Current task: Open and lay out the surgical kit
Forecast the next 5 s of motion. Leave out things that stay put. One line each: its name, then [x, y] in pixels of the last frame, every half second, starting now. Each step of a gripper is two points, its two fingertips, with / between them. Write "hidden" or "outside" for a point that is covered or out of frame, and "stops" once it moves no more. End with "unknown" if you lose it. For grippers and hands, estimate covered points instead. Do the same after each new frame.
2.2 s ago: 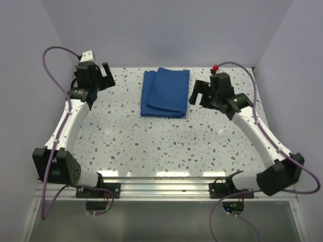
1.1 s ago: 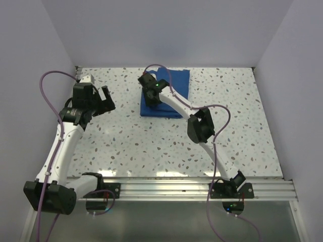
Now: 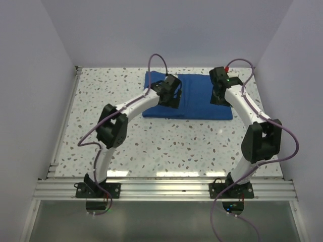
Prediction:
blue surgical drape: [187, 96] [187, 96] [187, 96] [183, 95] [174, 96] [167, 97] stops
robot's left gripper: [158, 102]/[173, 105] [174, 100]/[185, 102] [181, 111]/[188, 114] [181, 109]/[181, 109] [101, 98]/[115, 94] [102, 117]/[119, 113] [100, 121]/[117, 117] [99, 125]/[116, 120] [99, 128]/[115, 123] [98, 130]/[114, 125] [97, 130]/[114, 125]
robot's right gripper: [220, 104]/[237, 107] [224, 110]/[243, 116] [224, 116]/[242, 122] [223, 112]/[241, 118] [209, 91]/[226, 96] [205, 84]/[219, 91] [214, 73]/[225, 82] [222, 73]/[229, 80] [221, 77]/[227, 83] [220, 75]/[225, 80] [222, 79]/[223, 80]

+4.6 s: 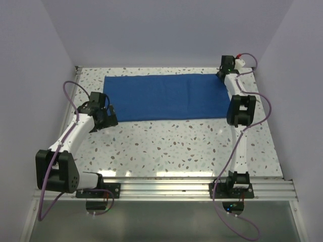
robot's right gripper: [221, 76]/[225, 80] [222, 79]/[222, 79] [216, 79]/[216, 79] [212, 84]/[212, 84] [217, 85]/[217, 85] [224, 76]/[230, 81] [219, 79]/[224, 84] [220, 79]/[223, 82] [222, 81]/[222, 81] [208, 73]/[219, 80] [212, 75]/[222, 81]

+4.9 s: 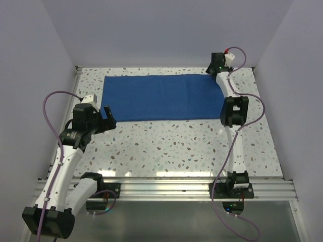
blue surgical drape: [166, 98] [166, 98] [166, 98] [166, 98] [166, 98] [167, 106] [166, 117] [164, 126] stops
robot's left gripper: [98, 126]/[115, 122] [98, 127]/[115, 122] [98, 127]/[115, 122] [96, 126]/[114, 122] [94, 125]/[112, 121] [96, 126]/[113, 119] [94, 118]/[109, 108] [98, 122]/[113, 111] [113, 115]/[128, 110] stops
robot's right gripper: [212, 72]/[222, 78] [217, 78]/[221, 80] [220, 81]/[220, 81] [217, 77]/[217, 77] [204, 83]/[204, 83] [212, 135]/[212, 135] [231, 143]/[233, 145] [223, 132]/[241, 142] [209, 113]/[215, 116] [205, 101]/[207, 102] [201, 90]/[204, 92]

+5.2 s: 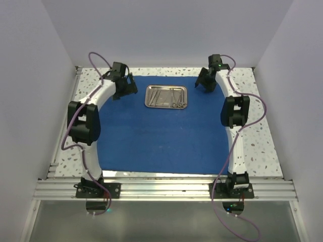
steel instrument tray: [166, 97] [166, 97] [166, 97] [166, 97] [166, 97] [165, 101] [165, 115] [165, 129] [165, 140] [166, 143] [166, 143]
thin steel instrument: [152, 97] [152, 97] [152, 97] [152, 97] [152, 97] [150, 102] [150, 115] [150, 129] [150, 139] stops
steel tweezers: [170, 97] [170, 97] [170, 97] [170, 97] [170, 97] [168, 102] [168, 115] [166, 129] [166, 139] stops
slender steel forceps: [156, 98] [156, 98] [156, 98] [156, 98] [156, 97] [155, 102] [154, 115] [154, 129] [154, 140] [154, 143] [154, 143]
robot's left gripper: [121, 98]/[135, 93] [134, 93]/[147, 89] [139, 96]/[151, 93] [143, 98]/[149, 97] [145, 99]/[145, 99] [144, 104]/[144, 104] [141, 117]/[141, 117] [139, 136]/[139, 136] [130, 146]/[138, 145] [139, 123]/[146, 123] [151, 133]/[156, 134]
robot's right gripper: [196, 87]/[205, 92] [190, 91]/[195, 94] [186, 97]/[189, 98] [186, 100]/[187, 100] [186, 100]/[186, 100] [186, 105]/[186, 105] [188, 117]/[188, 117] [190, 136]/[190, 136] [190, 144]/[203, 145] [192, 134]/[205, 134] [196, 139]/[209, 139]

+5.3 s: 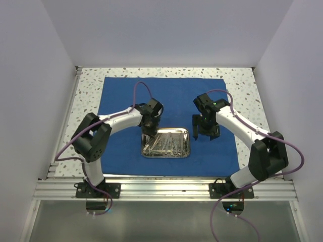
thin steel instrument: [150, 141] [154, 132] [132, 112] [125, 104] [125, 101] hidden hidden hidden [125, 101] [125, 101] hidden
steel tweezers: [166, 141] [166, 141] [166, 141] [166, 141] [166, 141] [166, 142] [164, 139] [139, 122] [129, 104] [130, 99] [130, 99]
robot's left gripper: [151, 135]/[155, 136] [155, 131]/[155, 131] [138, 105]/[138, 105] [123, 100]/[125, 100] [110, 100]/[126, 101] [122, 113]/[139, 113] [115, 112]/[133, 112] [110, 110]/[129, 109] [100, 117]/[120, 115] [89, 122]/[110, 119] [106, 116]/[126, 114]
robot's right gripper: [196, 139]/[210, 139] [197, 139]/[210, 139] [194, 138]/[208, 138] [182, 134]/[193, 134] [166, 140]/[173, 138] [165, 143]/[170, 142] [166, 141]/[166, 140] [134, 110]/[134, 110] [128, 104]/[128, 104] [124, 93]/[132, 97] [133, 95]/[146, 100]

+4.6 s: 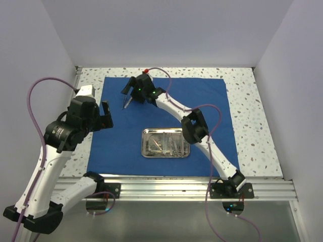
robot's left gripper: [89, 122]/[110, 119] [115, 117]/[133, 116] [143, 135]/[160, 134] [154, 144]/[167, 141] [157, 149]/[165, 147] [161, 149]/[161, 149] [148, 120]/[148, 120] [133, 99]/[133, 99] [122, 100]/[137, 101] [139, 106]/[154, 105] [152, 127]/[166, 127]
robot's right gripper: [122, 93]/[133, 99] [145, 85]/[159, 90] [186, 98]/[204, 103] [196, 121]/[215, 124] [201, 125]/[220, 126] [201, 127]/[220, 126] [198, 126]/[217, 125] [194, 126]/[213, 128] [188, 128]/[206, 130] [193, 135]/[211, 136] [198, 139]/[216, 139]

